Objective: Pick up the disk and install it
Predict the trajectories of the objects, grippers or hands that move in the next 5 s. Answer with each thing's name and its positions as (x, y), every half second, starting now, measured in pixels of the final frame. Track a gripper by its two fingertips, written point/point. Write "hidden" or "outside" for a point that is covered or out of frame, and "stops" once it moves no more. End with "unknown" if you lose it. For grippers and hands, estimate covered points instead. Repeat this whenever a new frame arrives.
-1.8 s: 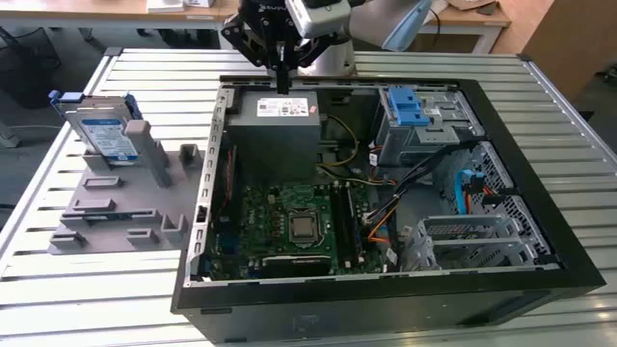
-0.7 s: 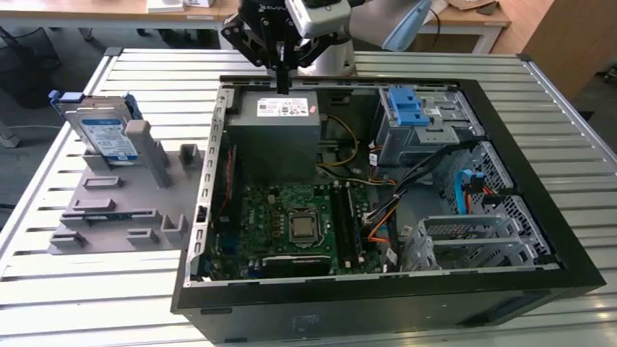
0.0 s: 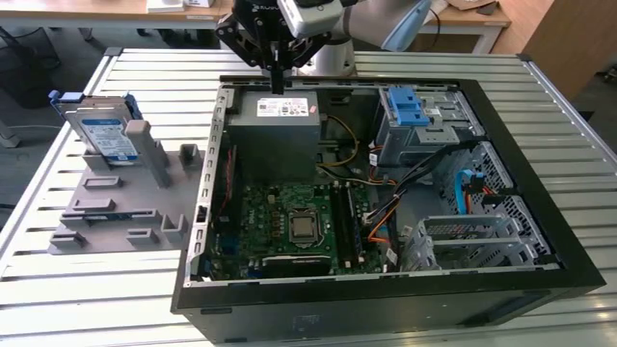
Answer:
gripper: (281, 92)/(280, 92) (279, 92)/(278, 92) (278, 92)/(278, 92) (277, 92)/(277, 92) (276, 90)/(276, 90) (273, 89)/(272, 89) (270, 89)/(270, 89) (270, 89)/(269, 89) (268, 89)/(268, 89) stops

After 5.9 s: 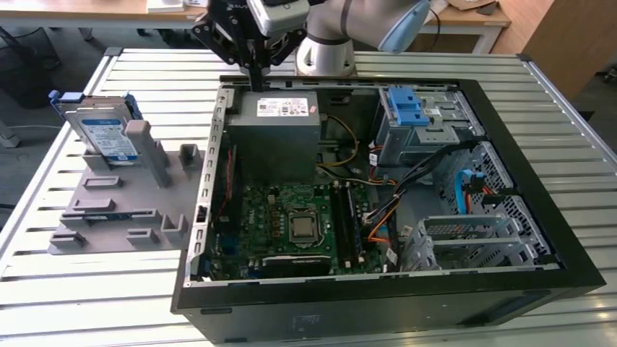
gripper: (261, 90)/(260, 90) (258, 91)/(258, 91) (256, 91)/(255, 91) (253, 92)/(252, 92) (250, 92)/(250, 92) (247, 92)/(247, 92) (241, 92)/(241, 92) (237, 92)/(237, 92) (234, 91)/(233, 91) (229, 91)/(229, 91) (224, 91)/(224, 91)

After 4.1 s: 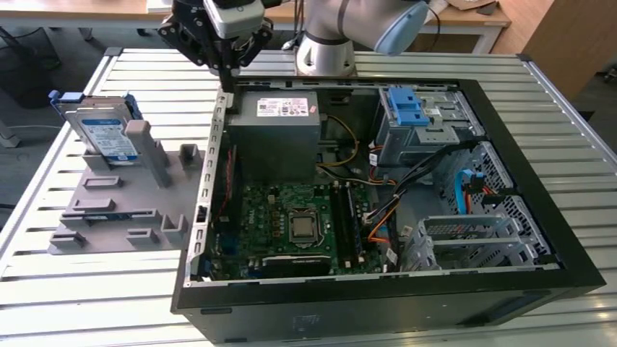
gripper: (233, 91)/(232, 91) (228, 91)/(228, 91) (224, 91)/(224, 91) (222, 91)/(222, 91) (222, 91)/(222, 91) (221, 91)/(220, 91) (219, 91)/(218, 91) (216, 91)/(216, 91) (214, 92)/(213, 92) (211, 92)/(210, 92) (207, 92)/(206, 92)

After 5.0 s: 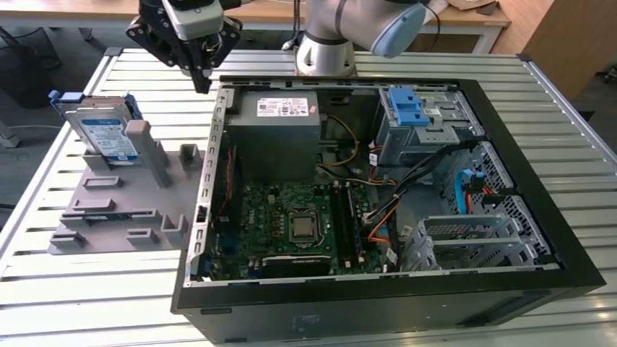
gripper: (207, 92)/(206, 92) (204, 91)/(203, 91) (202, 90)/(202, 90) (200, 90)/(199, 90) (197, 89)/(197, 89) (194, 88)/(194, 88) (190, 88)/(190, 88) (187, 88)/(187, 88) (186, 89)/(185, 89) stops

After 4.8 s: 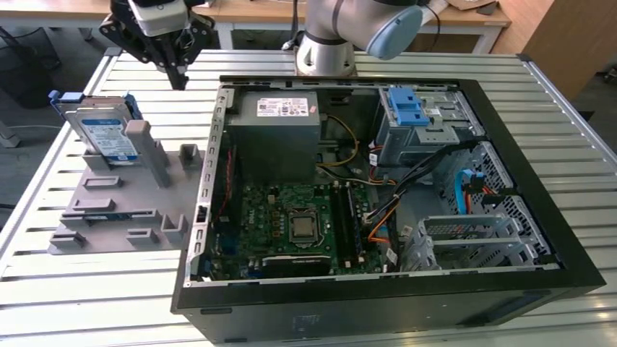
gripper: (183, 89)/(183, 89) (180, 88)/(180, 88) (176, 88)/(175, 88) (173, 89)/(173, 89) (170, 88)/(169, 88) (165, 88)/(164, 88) (159, 88)/(158, 88) (154, 88)/(153, 88) (148, 87)/(148, 87) (141, 87)/(140, 87) (135, 86)/(134, 86)

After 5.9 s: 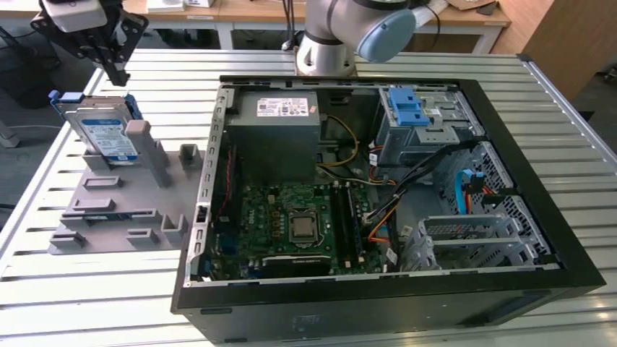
gripper: (125, 85)/(124, 85) (120, 85)/(119, 85) (114, 85)/(113, 85) (108, 85)/(108, 85) (107, 85)/(107, 85) (106, 85)/(106, 85) (103, 85)/(103, 85) (98, 86)/(98, 86) (92, 86)/(92, 86) (88, 86)/(87, 86) (83, 86)/(83, 86)

